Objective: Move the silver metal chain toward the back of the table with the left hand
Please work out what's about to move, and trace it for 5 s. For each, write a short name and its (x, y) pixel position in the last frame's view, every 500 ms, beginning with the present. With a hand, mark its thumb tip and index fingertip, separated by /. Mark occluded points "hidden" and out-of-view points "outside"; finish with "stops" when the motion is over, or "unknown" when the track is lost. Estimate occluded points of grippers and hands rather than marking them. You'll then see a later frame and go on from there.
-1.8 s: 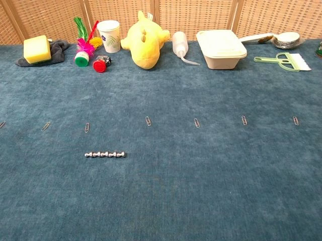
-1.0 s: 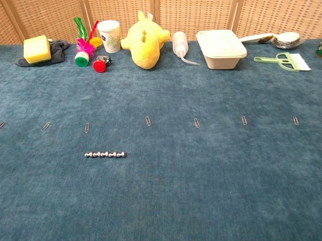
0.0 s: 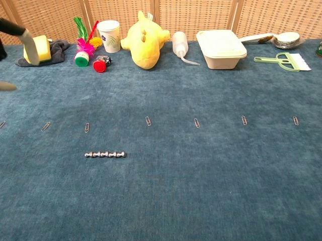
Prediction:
left robot hand: (15, 88)/(36, 64) (46, 109)/(60, 90) (66, 122)/(65, 114) (76, 131)/(68, 127) (81, 141)/(74, 136) (85, 149)/(79, 140) (88, 155)/(84, 144) (89, 158)/(88, 146) (90, 159)/(90, 148) (90, 160)/(90, 150) (89, 159)/(88, 152)

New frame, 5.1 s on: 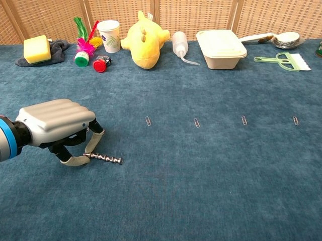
silver metal chain: (103, 158) (92, 134) (67, 89) (22, 88) (18, 112) (23, 118) (25, 120) (30, 102) (65, 86) (86, 85) (89, 88)
metal paper clip: hidden hidden (46, 127) (46, 127) (46, 127) (46, 127) (44, 125) (49, 106) (82, 92) (102, 87) (104, 87)
left robot hand: (89, 159)/(88, 152) (77, 134)/(75, 129) (51, 90)/(48, 84) (5, 88)/(1, 82) (0, 113)/(1, 105) (6, 118)/(4, 112) (8, 119)/(5, 115) (13, 102)/(10, 97) (51, 83)/(49, 79) (71, 77)/(78, 56) outside

